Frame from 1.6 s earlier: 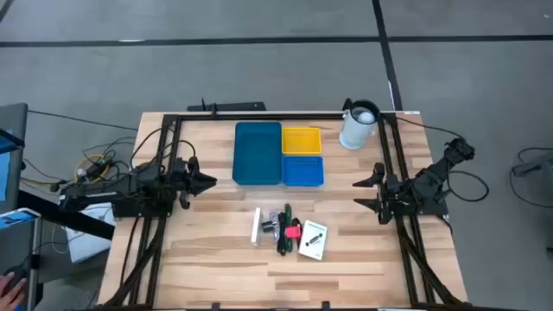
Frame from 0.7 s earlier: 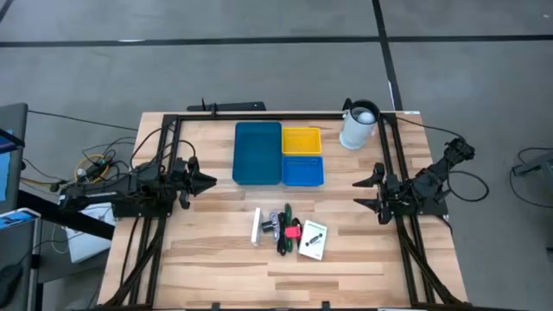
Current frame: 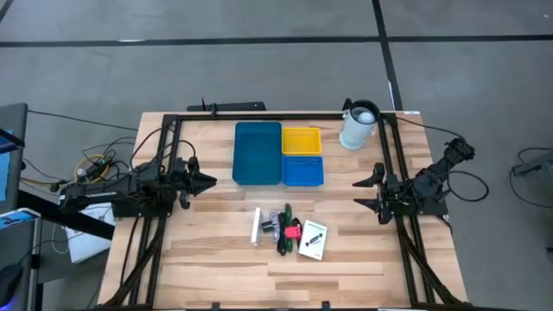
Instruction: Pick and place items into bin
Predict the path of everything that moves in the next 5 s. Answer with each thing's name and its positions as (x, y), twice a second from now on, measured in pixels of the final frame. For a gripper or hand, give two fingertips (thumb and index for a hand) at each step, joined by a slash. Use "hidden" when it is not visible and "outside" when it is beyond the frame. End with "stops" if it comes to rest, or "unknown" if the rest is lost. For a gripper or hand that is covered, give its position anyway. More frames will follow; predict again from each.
robot's left gripper: (217, 181)/(216, 184) (217, 181)/(216, 184) (217, 181)/(216, 184) (217, 180)/(217, 182) (216, 167)/(216, 170) (191, 160)/(189, 163) (171, 133)/(169, 135) (216, 139)/(215, 143) (241, 166)/(241, 169) (240, 181)/(238, 185) (246, 199)/(244, 203)

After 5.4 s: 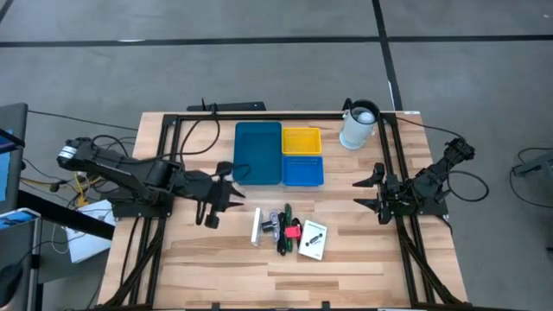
robot's left gripper: (245, 197)/(244, 203) (237, 200)/(238, 209) (235, 207)/(239, 213) (236, 208)/(239, 213) (237, 199)/(242, 205) (247, 192)/(253, 194) (249, 194)/(256, 195) (249, 185)/(257, 186) (252, 192)/(262, 194) (255, 193)/(265, 195) (253, 198)/(264, 200)

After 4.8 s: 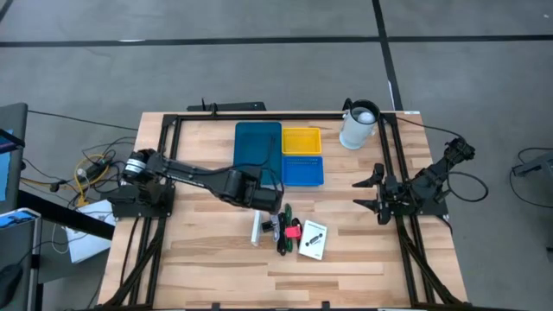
robot's left gripper: (254, 196)/(264, 197) (254, 201)/(264, 203) (254, 195)/(264, 197) (249, 216)/(259, 220) (248, 221)/(258, 226) stops

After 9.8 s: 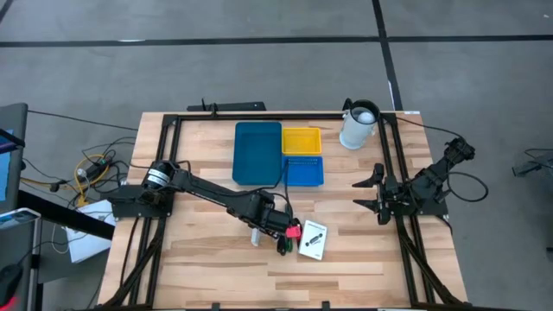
small white box: (257, 226) (257, 226) (257, 226) (257, 226) (255, 225) (256, 225) (256, 220) (259, 209) (266, 200) (276, 194) (286, 177)
robot's left gripper: (253, 218)/(261, 223) (255, 218)/(264, 223) (253, 218)/(262, 223) (253, 218)/(260, 222) (254, 218)/(257, 219) (254, 218)/(257, 220) (254, 213)/(256, 215) (254, 201)/(256, 202) (263, 193)/(266, 195) (278, 185)/(280, 187) (283, 169)/(286, 170)

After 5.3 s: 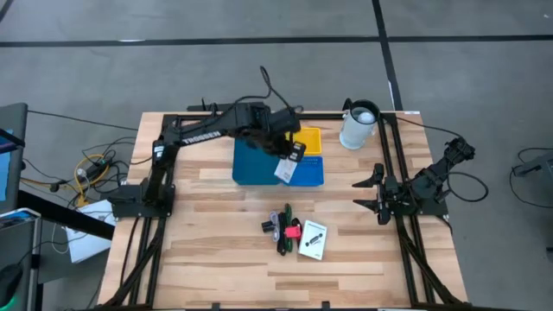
small white box: (289, 164) (296, 136) (299, 124) (301, 118) (307, 119) (306, 124) stops
hand on the right: outside outside outside outside (442, 64)/(435, 64) (529, 178)/(518, 181) outside outside outside outside outside
robot's left gripper: (285, 153)/(287, 153) (292, 127)/(294, 128) (295, 118)/(296, 119) (296, 111)/(298, 112) (305, 115)/(306, 116) (304, 116)/(305, 118) (302, 113)/(303, 116) (302, 116)/(304, 118) (304, 117)/(306, 120) stops

